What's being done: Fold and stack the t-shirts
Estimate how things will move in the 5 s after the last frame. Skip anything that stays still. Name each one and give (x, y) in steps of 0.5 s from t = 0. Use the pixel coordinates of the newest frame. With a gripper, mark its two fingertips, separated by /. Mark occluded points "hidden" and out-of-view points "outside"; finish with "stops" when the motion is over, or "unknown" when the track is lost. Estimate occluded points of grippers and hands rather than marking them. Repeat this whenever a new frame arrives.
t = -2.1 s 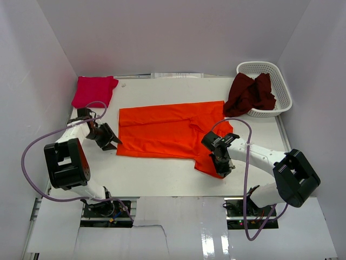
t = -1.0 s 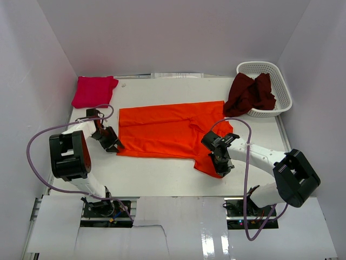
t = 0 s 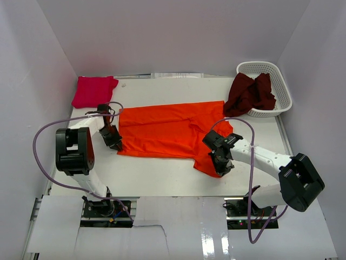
robot's left gripper: (120, 150)/(122, 149) (119, 150)/(125, 147) (119, 147)/(125, 145) (122, 146)/(126, 145) (124, 147)/(124, 147) (121, 151)/(121, 151) (120, 152)/(120, 152) (119, 152)/(119, 152) (122, 153)/(122, 153) (120, 157)/(128, 153) (122, 159)/(131, 154)
robot's right gripper: (221, 175)/(221, 175) (222, 176)/(222, 176) (221, 176)/(221, 176) (221, 176)/(221, 176) (221, 176)/(221, 176) (223, 177)/(223, 177) (226, 171)/(226, 171) (232, 158)/(232, 158) (234, 148)/(234, 148) (228, 151)/(228, 151) (226, 153)/(226, 153)

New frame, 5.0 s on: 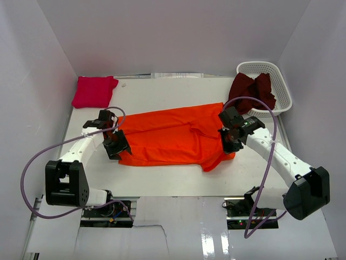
orange t-shirt: (177, 138) (177, 138) (177, 138) (177, 139) (177, 139) (177, 136) (173, 129) (168, 121) (164, 119) stops
robot's left gripper: (122, 159)/(131, 153) (117, 157)/(130, 149) (117, 139)/(131, 132) (135, 112)/(147, 108) (144, 119)/(144, 119) (146, 114)/(147, 114) (148, 106)/(149, 105) (139, 99)/(140, 99) (128, 102)/(138, 96) (105, 131)/(118, 119) (103, 133)/(110, 118)
robot's right gripper: (227, 153)/(227, 153) (226, 154)/(226, 154) (221, 155)/(221, 155) (218, 161)/(218, 161) (218, 162)/(218, 162) (218, 162)/(218, 162) (220, 158)/(220, 158) (213, 143)/(213, 143) (212, 139)/(212, 139) (212, 143)/(212, 143) (211, 142)/(211, 142)

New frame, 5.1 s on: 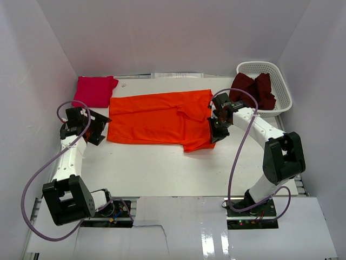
robot's left gripper: (105, 136)/(111, 120) (106, 140)/(108, 125) (107, 142)/(110, 128) (109, 135)/(112, 123) (111, 135)/(114, 123) (111, 136)/(114, 126) (112, 137)/(114, 127) (111, 133)/(112, 127) (113, 139)/(115, 132) (114, 137)/(117, 130) (118, 131)/(119, 129)

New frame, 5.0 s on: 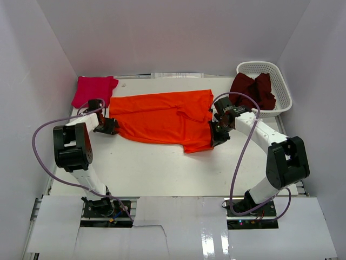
orange t-shirt: (164, 120) (164, 121) (163, 122) (162, 125) (162, 128) (165, 129) stops
robot's left gripper: (118, 132)/(118, 128) (118, 133)/(119, 131) (117, 136)/(117, 136) (114, 135)/(114, 135) (117, 146)/(117, 146) (118, 148)/(118, 148) (119, 149)/(119, 149) (120, 149)/(120, 149) (122, 150)/(122, 150) stops
robot's right gripper: (211, 146)/(211, 146) (212, 148)/(212, 148) (212, 149)/(212, 149) (212, 149)/(212, 149) (210, 155)/(215, 155) (168, 123)/(173, 122) (140, 136)/(143, 135) (132, 134)/(132, 134) (131, 144)/(131, 144) (130, 141)/(130, 141) (131, 138)/(131, 138)

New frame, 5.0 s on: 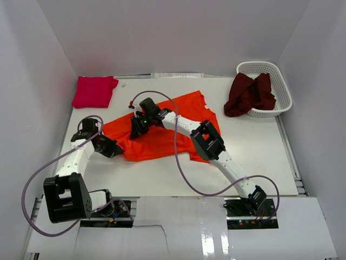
orange t-shirt: (165, 129) (164, 131) (164, 132) (164, 135) (164, 136) (164, 136) (165, 130) (167, 122) (169, 120) stops
robot's left gripper: (124, 151)/(124, 151) (124, 157)/(124, 157) (123, 161)/(126, 155) (115, 147)/(122, 135) (112, 143)/(117, 135) (108, 137)/(113, 130) (109, 135)/(114, 128) (118, 107)/(123, 101) (122, 104)/(129, 98) (118, 97)/(125, 90) (120, 131)/(127, 125)
robot's right gripper: (131, 138)/(131, 138) (131, 139)/(131, 139) (132, 146)/(134, 145) (141, 125)/(143, 124) (169, 106)/(170, 105) (187, 106)/(187, 106) (193, 111)/(193, 111) (204, 108)/(204, 108) (201, 106)/(205, 106) (165, 107)/(168, 107) (154, 122)/(154, 122)

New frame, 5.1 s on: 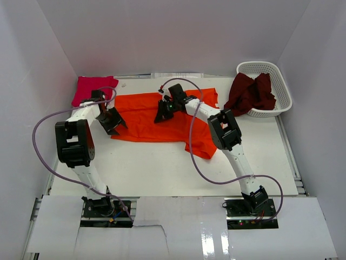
robot's left gripper: (119, 134)/(127, 128) (114, 131)/(122, 124) (116, 133)/(117, 132) (114, 135)/(118, 131) (113, 135)/(117, 131) (114, 134)/(116, 132) (113, 135)/(118, 130) (118, 137)/(124, 132) (117, 139)/(121, 136) (114, 136)/(118, 133) (118, 135)/(118, 135)

